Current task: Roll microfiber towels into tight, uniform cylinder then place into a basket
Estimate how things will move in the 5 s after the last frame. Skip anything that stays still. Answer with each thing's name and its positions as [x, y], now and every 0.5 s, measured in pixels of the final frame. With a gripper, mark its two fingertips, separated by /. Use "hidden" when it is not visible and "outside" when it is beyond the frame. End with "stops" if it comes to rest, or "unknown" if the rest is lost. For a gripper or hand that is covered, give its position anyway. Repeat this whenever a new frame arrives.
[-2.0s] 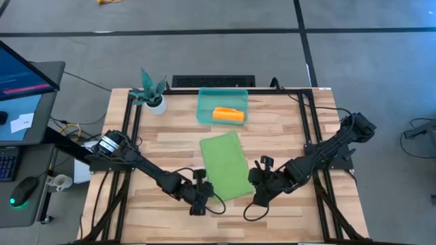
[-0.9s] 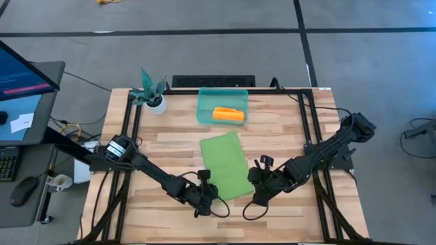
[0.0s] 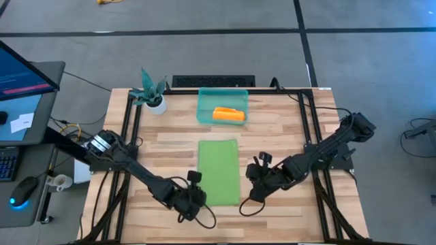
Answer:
robot's left gripper: [205, 193]/[205, 193] [203, 192]/[203, 192] [192, 206]/[192, 206] [192, 206]/[192, 206] [189, 205]/[189, 205] [190, 193]/[190, 200] [201, 195]/[200, 205] [204, 197]/[203, 207] [205, 199]/[203, 208] [203, 194]/[202, 203] [202, 199]/[202, 199]
robot's right gripper: [248, 176]/[248, 175] [238, 190]/[238, 189] [241, 203]/[240, 202] [248, 210]/[248, 209] [247, 208]/[246, 206] [245, 209]/[243, 200] [243, 213]/[240, 202] [235, 207]/[232, 197] [237, 208]/[234, 199] [236, 204]/[234, 196] [237, 202]/[236, 202]

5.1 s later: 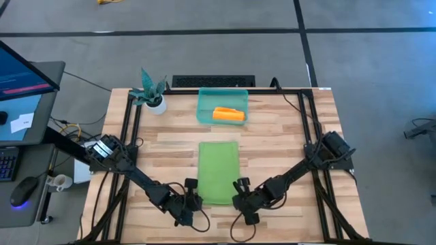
green microfiber towel: [219, 174] [224, 182] [222, 189] [221, 188] [223, 182] stops
robot's left gripper: [202, 199]/[202, 200] [202, 205]/[202, 205] [198, 205]/[198, 205] [200, 198]/[200, 198] [203, 179]/[203, 179] [205, 175]/[205, 175] [205, 174]/[205, 175] [204, 175]/[204, 179] [204, 176]/[205, 180] [207, 180]/[207, 184] [210, 187]/[210, 190]
robot's right gripper: [237, 204]/[237, 203] [237, 215]/[237, 215] [236, 223]/[236, 222] [238, 204]/[238, 203] [239, 186]/[239, 185] [241, 176]/[241, 175] [240, 175]/[241, 174] [238, 171]/[239, 171] [238, 174]/[241, 168] [253, 171]/[255, 166] [242, 189]/[243, 188]

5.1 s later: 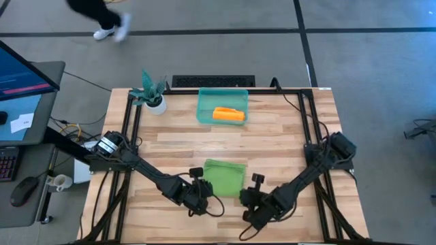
robot's left gripper: [210, 187]/[210, 190] [210, 187]/[210, 190] [210, 188]/[210, 192] [215, 192]/[215, 196] [214, 195]/[214, 196] [210, 195]/[210, 196] [209, 197]/[209, 198] [208, 196]/[208, 198] [208, 193]/[208, 201] [211, 193]/[211, 201] [209, 193]/[209, 198]

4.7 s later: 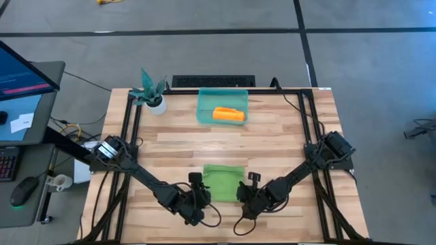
robot's left gripper: [210, 188]/[211, 195] [208, 193]/[208, 196] [207, 193]/[207, 194] [206, 190]/[207, 196] [207, 190]/[207, 196] [204, 192]/[204, 198] [197, 199]/[197, 205] [183, 195]/[183, 201] [192, 195]/[192, 202] [200, 195]/[200, 202] [203, 196]/[203, 205]
robot's right gripper: [241, 194]/[241, 193] [241, 194]/[241, 193] [241, 195]/[241, 194] [243, 197]/[244, 192] [250, 191]/[251, 185] [246, 207]/[247, 200] [240, 212]/[239, 205] [237, 216]/[236, 210] [238, 206]/[238, 199] [241, 206]/[241, 199] [237, 206]/[237, 199]

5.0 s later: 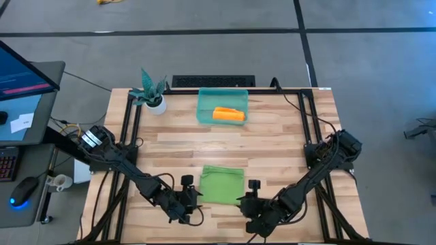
green microfiber towel: [221, 185] [221, 185] [221, 185] [221, 185] [221, 185] [221, 185] [220, 185] [220, 187] [219, 194] [219, 207] [219, 207]
robot's left gripper: [203, 196]/[203, 205] [205, 196]/[204, 206] [204, 196]/[203, 205] [204, 193]/[204, 202] [203, 193]/[203, 203] [202, 193]/[203, 203] [202, 193]/[203, 203] [202, 196]/[202, 204] [200, 210]/[200, 212] [200, 223]/[200, 223] [200, 222]/[200, 222]
robot's right gripper: [237, 206]/[237, 199] [236, 210]/[236, 204] [237, 210]/[236, 204] [235, 210]/[235, 199] [234, 208]/[234, 198] [234, 209]/[234, 198] [235, 208]/[236, 198] [237, 206]/[237, 198] [239, 208]/[239, 207] [244, 226]/[244, 225] [243, 223]/[243, 222]

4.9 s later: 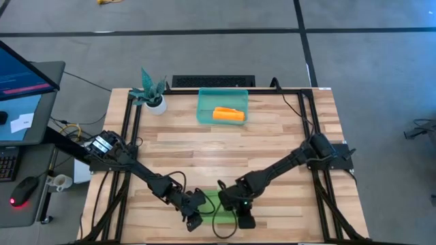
robot's left gripper: [199, 222]/[199, 222] [199, 222]/[199, 223] [199, 222]/[199, 223] [196, 222]/[196, 228] [200, 230]/[198, 235] [204, 218]/[201, 228] [203, 214]/[200, 224] [201, 213]/[200, 222] [197, 231]/[197, 232] [195, 233]/[195, 234] [195, 229]/[195, 232]
robot's right gripper: [243, 223]/[243, 222] [241, 220]/[241, 220] [242, 221]/[241, 220] [242, 221]/[242, 220] [237, 221]/[237, 220] [237, 220]/[237, 220] [235, 219]/[235, 219] [236, 220]/[236, 219] [242, 229]/[242, 229] [236, 221]/[236, 220] [234, 219]/[234, 219]

